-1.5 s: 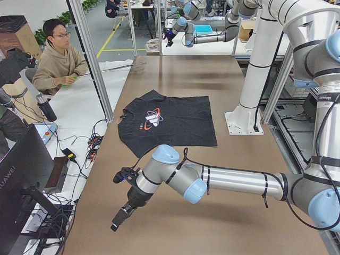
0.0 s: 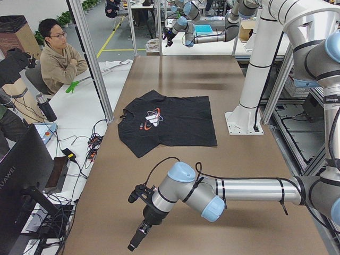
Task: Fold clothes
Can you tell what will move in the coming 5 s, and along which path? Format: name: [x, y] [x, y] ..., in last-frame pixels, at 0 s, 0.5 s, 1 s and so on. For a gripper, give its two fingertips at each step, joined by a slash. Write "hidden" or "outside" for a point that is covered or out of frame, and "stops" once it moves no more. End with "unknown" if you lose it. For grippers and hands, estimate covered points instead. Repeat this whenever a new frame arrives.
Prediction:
left gripper: [130, 250]/[131, 247] [131, 247]/[132, 244] [131, 245]/[132, 241] [131, 242]/[133, 239] [132, 242]/[133, 239] [132, 242]/[133, 238] [132, 241]/[133, 238] [132, 240]/[133, 236] [132, 238]/[133, 235] [132, 235]/[133, 232] [131, 227]/[133, 224]
right gripper: [166, 47]/[169, 46] [161, 58]/[164, 57] [156, 69]/[158, 68] [152, 80]/[153, 78] [152, 86]/[153, 84] [152, 90]/[153, 89] [152, 90]/[153, 89] [151, 90]/[152, 89] [150, 92]/[151, 91] [150, 97]/[151, 96] [150, 99]/[150, 98]

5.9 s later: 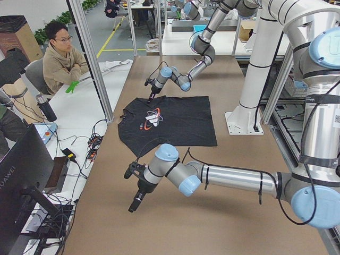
left gripper: [130, 211]/[132, 208] [133, 186]/[134, 183] [135, 161]/[136, 158] [137, 158]/[137, 155] [138, 158]/[138, 155] [138, 158]/[138, 156] [139, 153]/[139, 152] [142, 140]/[142, 139] [145, 128]/[146, 127] [147, 126]/[147, 124] [147, 129]/[148, 126]
right gripper: [148, 103]/[149, 102] [148, 103]/[149, 102] [148, 103]/[149, 102] [148, 103]/[149, 102] [149, 103]/[149, 102] [149, 103]/[150, 102] [150, 103]/[151, 101] [152, 101]/[153, 100] [154, 99]/[155, 98] stops

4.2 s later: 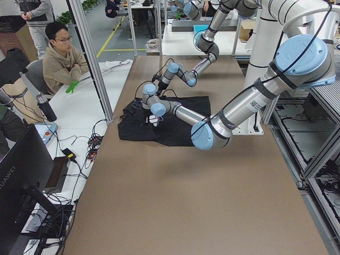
left gripper: [146, 124]/[147, 123] [147, 127]/[148, 125] [152, 129]/[153, 126] [168, 130]/[168, 127] [183, 131]/[183, 128] [195, 131]/[195, 128] [197, 132]/[196, 129] [200, 134]/[200, 130] [204, 135]/[203, 132] [213, 141]/[212, 138] [216, 144]/[215, 141]
right gripper: [155, 99]/[156, 97] [155, 99]/[156, 97] [161, 98]/[162, 96] [178, 96]/[180, 94] [196, 93]/[197, 92] [209, 92]/[211, 90] [209, 92]/[210, 91] [207, 94]/[209, 92] [206, 95]/[207, 94] stops

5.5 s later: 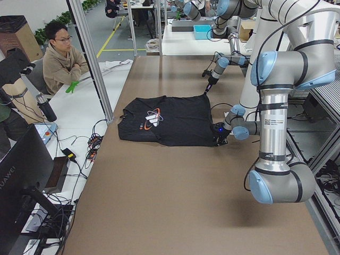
black printed T-shirt: [167, 121] [167, 121] [169, 121] [166, 121] [159, 121] [153, 120] [151, 120] [148, 120] stops
left gripper: [218, 146]/[217, 143] [217, 144]/[217, 143] [219, 138]/[218, 137] [205, 133]/[204, 132] [181, 130]/[181, 129] [159, 128]/[159, 127] [145, 130]/[145, 129] [133, 131]/[134, 130] [128, 133]/[129, 132] [129, 138]/[130, 135] [130, 141]/[131, 137]
right gripper: [204, 95]/[205, 94] [204, 95]/[205, 94] [205, 91]/[206, 90] [195, 87]/[196, 86] [179, 83]/[180, 82] [164, 81]/[165, 80] [153, 83]/[154, 82] [145, 85]/[146, 84] [142, 86]/[143, 85] [142, 88]/[143, 86] [148, 90]/[149, 88]

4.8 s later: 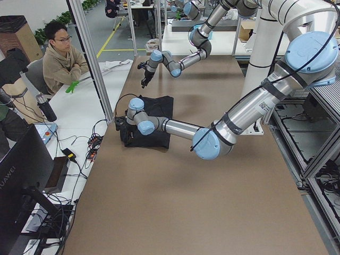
black printed T-shirt: [148, 122] [148, 122] [148, 122] [148, 122] [148, 122] [148, 122] [148, 122] [148, 122] [150, 121] [164, 118] [177, 115]
left gripper: [129, 141]/[130, 137] [131, 141]/[132, 137] [132, 141]/[133, 137] [133, 140]/[134, 137] [134, 141]/[135, 137] [134, 141]/[135, 138] [135, 142]/[136, 138] [135, 142]/[136, 138] [136, 142]/[137, 138] [137, 141]/[140, 138] [138, 140]/[142, 138]
right gripper: [142, 88]/[144, 87] [153, 92]/[154, 90] [162, 95]/[164, 94] [171, 99]/[173, 97] [172, 99]/[173, 98] [172, 99]/[173, 98] [171, 99]/[173, 98] [171, 100]/[172, 99] [173, 99]/[174, 98] [190, 96]/[191, 95] [207, 92]/[208, 91]

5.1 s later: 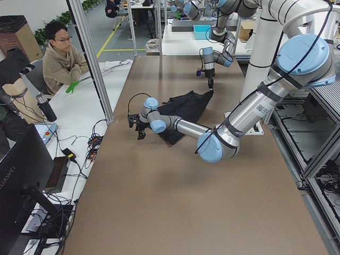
black printed T-shirt: [180, 115] [184, 115] [187, 115] [189, 115] [189, 115] [189, 115] [174, 121] [166, 124] [164, 125] stops
left gripper: [139, 140]/[143, 138] [153, 141]/[157, 139] [168, 141]/[171, 140] [176, 142]/[178, 140] [174, 141]/[176, 139] [172, 140]/[173, 139] [143, 131]/[143, 130] [130, 126]/[131, 125] [130, 122]/[131, 121] stops
right gripper: [211, 91]/[212, 90] [205, 92]/[207, 92] [199, 94]/[202, 94] [194, 95]/[198, 96] [192, 96]/[195, 97] [189, 97]/[193, 98] [186, 99]/[190, 100] [185, 102]/[189, 103] [186, 105]/[189, 106] [187, 108]/[190, 108] [189, 110]/[192, 111]

